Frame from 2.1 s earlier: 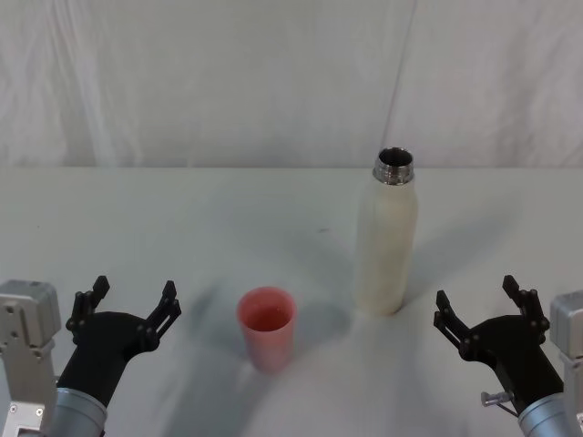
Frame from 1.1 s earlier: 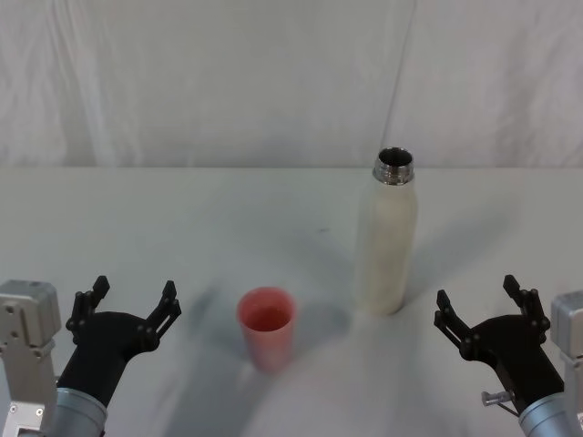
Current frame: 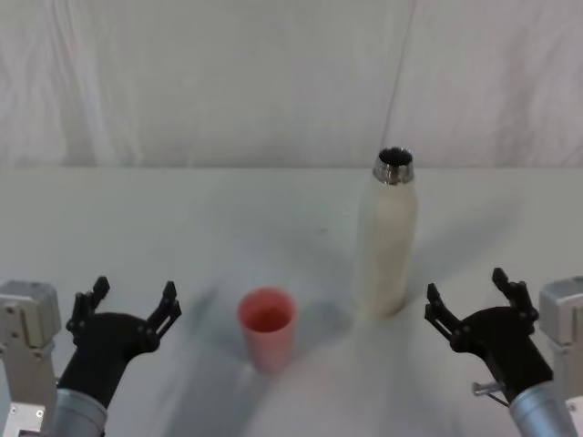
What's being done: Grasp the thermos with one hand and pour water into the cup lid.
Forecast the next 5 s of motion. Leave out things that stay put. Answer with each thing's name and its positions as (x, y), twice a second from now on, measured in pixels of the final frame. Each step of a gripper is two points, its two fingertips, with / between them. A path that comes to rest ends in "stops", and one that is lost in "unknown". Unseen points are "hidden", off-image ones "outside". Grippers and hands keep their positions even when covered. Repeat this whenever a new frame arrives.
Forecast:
cream thermos bottle: (386, 235) (386, 235) (386, 234) (385, 234) (385, 234) (385, 234) (384, 231) (385, 229) (386, 226) stops
robot's right gripper: (426, 271)/(488, 258) (382, 252)/(438, 239) (371, 240)/(425, 228) (360, 235)/(414, 222) (350, 233)/(404, 219) (347, 232)/(398, 220) (346, 229)/(396, 217) (345, 222)/(397, 208) stops

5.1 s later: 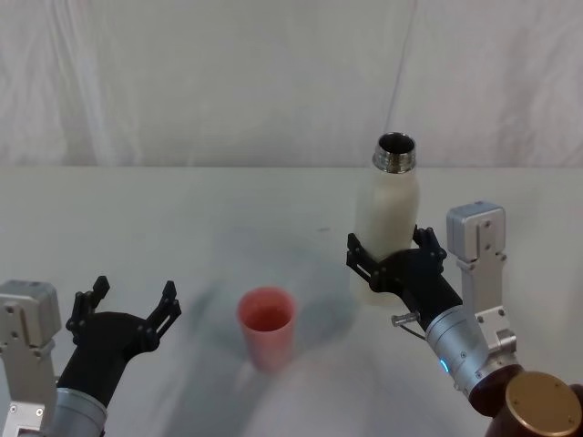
cream thermos bottle: (386, 223) (386, 223) (386, 223) (386, 223) (383, 222) (375, 220) (371, 233) (374, 246) (378, 248) (380, 243) (380, 241)
robot's right gripper: (346, 222)/(398, 208) (346, 222)/(398, 209) (346, 222)/(398, 209) (346, 222)/(398, 209) (345, 222)/(397, 208) (348, 227)/(397, 195) (357, 242)/(395, 198) (361, 249)/(384, 202) (371, 248)/(383, 202) (373, 242)/(380, 198) (374, 239)/(380, 196)

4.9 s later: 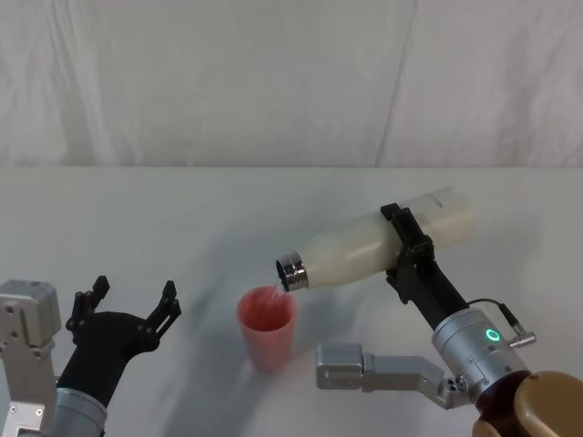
cream thermos bottle: (380, 241) (381, 240) (381, 240) (378, 246) (368, 251) (367, 246) (362, 233) (375, 223) (378, 225) (377, 229) (378, 230)
robot's right gripper: (374, 240)/(380, 196) (375, 238)/(381, 194) (375, 237)/(382, 194) (370, 245)/(381, 200) (356, 253)/(378, 206) (350, 251)/(382, 204) (342, 243)/(384, 199) (344, 228)/(395, 195) (339, 231)/(389, 208) (339, 235)/(389, 214) (340, 235)/(389, 214)

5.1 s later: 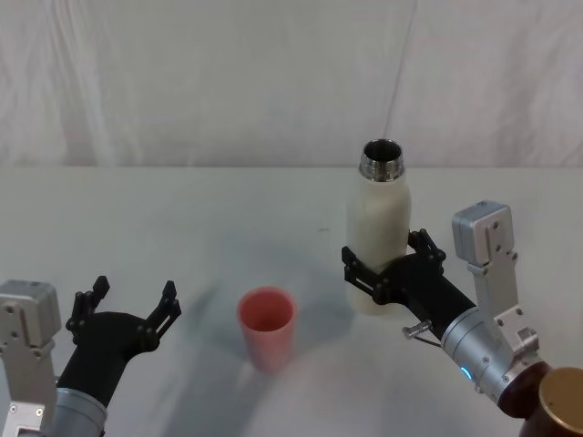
cream thermos bottle: (378, 230) (378, 230) (371, 231) (362, 220) stops
robot's right gripper: (339, 235)/(389, 214) (339, 235)/(388, 214) (335, 237)/(383, 215) (324, 224)/(371, 204) (324, 215)/(369, 198) (323, 217)/(368, 201) (323, 220)/(370, 203) (336, 230)/(385, 212) (346, 239)/(398, 220) (360, 252)/(415, 234) (375, 257)/(433, 240)

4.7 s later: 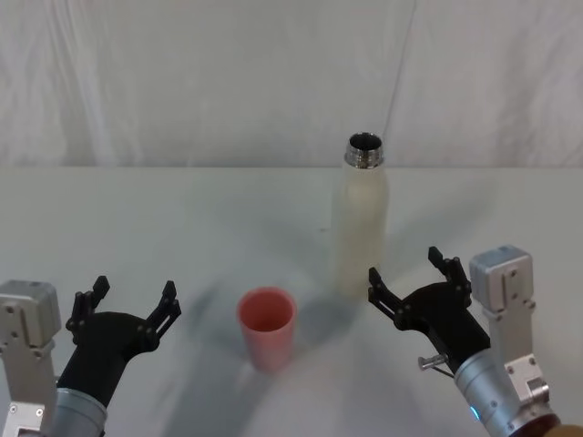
robot's right gripper: (367, 256)/(423, 238) (382, 256)/(440, 239) (399, 255)/(459, 240) (399, 258)/(458, 242) (398, 275)/(456, 256) (398, 278)/(454, 263) (401, 281)/(457, 267) (400, 278)/(456, 264) stops

